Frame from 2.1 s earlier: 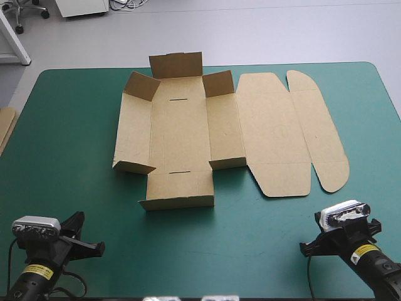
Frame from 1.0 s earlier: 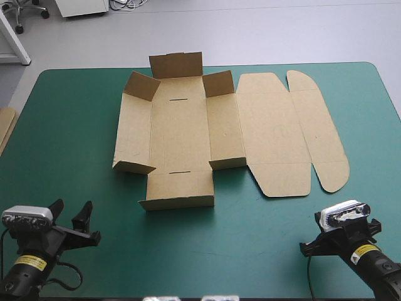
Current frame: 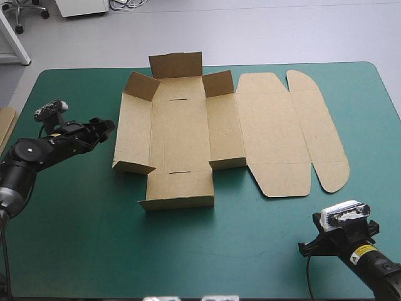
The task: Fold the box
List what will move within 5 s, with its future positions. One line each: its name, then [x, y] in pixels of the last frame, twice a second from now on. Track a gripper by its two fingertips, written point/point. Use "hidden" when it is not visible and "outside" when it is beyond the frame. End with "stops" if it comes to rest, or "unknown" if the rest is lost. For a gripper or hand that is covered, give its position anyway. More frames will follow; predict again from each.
brown cardboard box: [228, 132] [228, 132] [229, 132] [230, 132] [234, 144] [232, 163] [221, 181] [224, 188] [225, 197] [231, 201] [239, 204]
left gripper: [98, 120]/[113, 127] [118, 139]/[121, 146] [132, 148]/[129, 154] [139, 143]/[136, 147] [144, 137]/[142, 140] [147, 129]/[144, 132] [155, 121]/[153, 124] [169, 122]/[167, 121] [179, 124]/[177, 121] [196, 125]/[193, 123] [202, 140]/[199, 139]
right gripper: [315, 215]/[319, 213] [315, 215]/[319, 213] [315, 215]/[319, 213] [315, 215]/[319, 213] [315, 215]/[319, 213] [315, 216]/[319, 214] [324, 213]/[328, 211] [333, 211]/[337, 210] [337, 218]/[341, 217] [343, 225]/[347, 223] [347, 224]/[351, 222]

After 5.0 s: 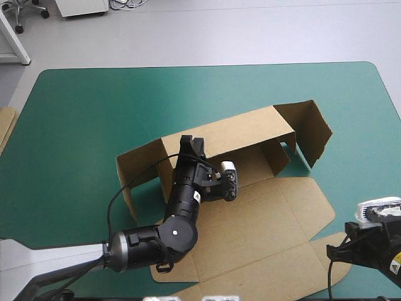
left gripper: [202, 140]/[199, 139] [204, 144]/[200, 142] [204, 145]/[200, 143] [203, 146]/[200, 144] [203, 147]/[199, 145] [203, 147]/[199, 145] [202, 147]/[199, 145] [202, 148]/[198, 146] [200, 148]/[196, 146] stops
right gripper: [347, 224]/[351, 222] [345, 197]/[350, 195] [328, 114]/[332, 113] [315, 86]/[318, 89] [312, 92]/[314, 96] [302, 94]/[303, 98] [300, 111]/[301, 115] [295, 129]/[297, 133] [290, 139]/[292, 144] [288, 146]/[289, 151] [284, 149]/[286, 154]

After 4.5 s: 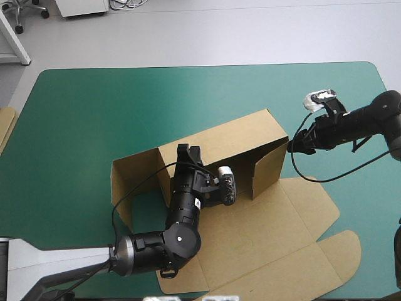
brown cardboard box: [236, 208] [236, 208] [236, 207] [236, 207] [235, 207] [234, 206] [232, 206] [229, 206] [224, 204] stops
left gripper: [199, 149]/[195, 147] [198, 149]/[194, 147] [197, 149]/[194, 147] [197, 149]/[193, 147] [196, 149]/[193, 147] [195, 149]/[191, 147] [193, 149]/[189, 147] [195, 146]/[191, 144] [200, 143]/[192, 136] [197, 148]/[176, 125] [139, 103]/[113, 91]
right gripper: [288, 145]/[289, 150] [284, 149]/[286, 154] [280, 152]/[283, 157] [275, 155]/[277, 160] [263, 158]/[265, 163] [256, 159]/[260, 160] [259, 154]/[266, 147] [259, 154]/[266, 147] [259, 153]/[266, 148] [259, 154]/[266, 149] [263, 154]/[269, 150]

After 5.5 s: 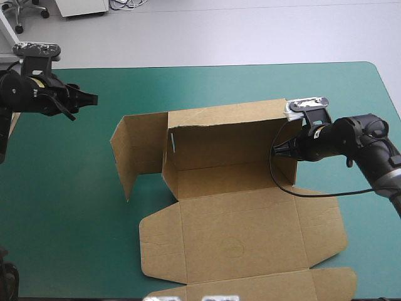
brown cardboard box: [235, 201] [236, 203] [230, 195] [229, 194] [229, 193] [229, 192] [229, 185] [234, 184] [231, 191] [228, 200] [228, 199]
left gripper: [78, 88]/[65, 90] [82, 115]/[78, 118] [83, 115]/[79, 118] [83, 114]/[79, 116] [83, 112]/[79, 115] [83, 112]/[79, 115] stops
right gripper: [285, 152]/[291, 150] [289, 149]/[296, 147] [277, 136]/[284, 135] [274, 129]/[283, 128] [271, 125]/[282, 124] [264, 130]/[280, 130] [265, 128]/[277, 127] [273, 124]/[282, 123] [271, 133]/[283, 130] [265, 139]/[285, 136] [259, 127]/[291, 121]

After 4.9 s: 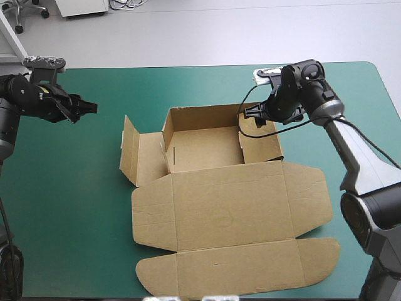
brown cardboard box: [228, 199] [228, 199] [227, 197] [227, 163] [234, 133] [231, 117] [235, 119] [241, 124] [246, 128] stops
left gripper: [80, 114]/[76, 116] [80, 117]/[76, 120] [80, 120]/[76, 123] [83, 108]/[79, 111] [94, 90]/[91, 93] [132, 90]/[131, 93] [144, 71]/[143, 75] [158, 63]/[158, 67] [167, 57]/[167, 62] [175, 60]/[174, 65] [186, 66]/[182, 73]
right gripper: [259, 127]/[292, 121] [258, 128]/[288, 123] [259, 133]/[276, 130] [274, 100]/[286, 97] [295, 72]/[303, 70] [311, 53]/[319, 52] [310, 54]/[318, 53] [308, 57]/[316, 56] [306, 59]/[314, 58] [305, 60]/[313, 59] [302, 64]/[311, 62]

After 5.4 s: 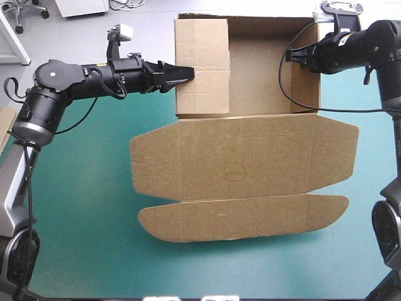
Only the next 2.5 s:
brown cardboard box: [242, 130] [222, 143] [204, 157] [193, 176] [194, 188] [195, 189]
left gripper: [194, 71]/[188, 78] [184, 83]/[170, 91] [161, 99]/[149, 102] [149, 116]/[141, 116] [152, 128]/[143, 128] [158, 118]/[139, 118]
right gripper: [301, 66]/[309, 65] [279, 77]/[287, 76] [257, 91]/[265, 90] [243, 111]/[250, 110] [238, 125]/[248, 123] [236, 114]/[261, 110]

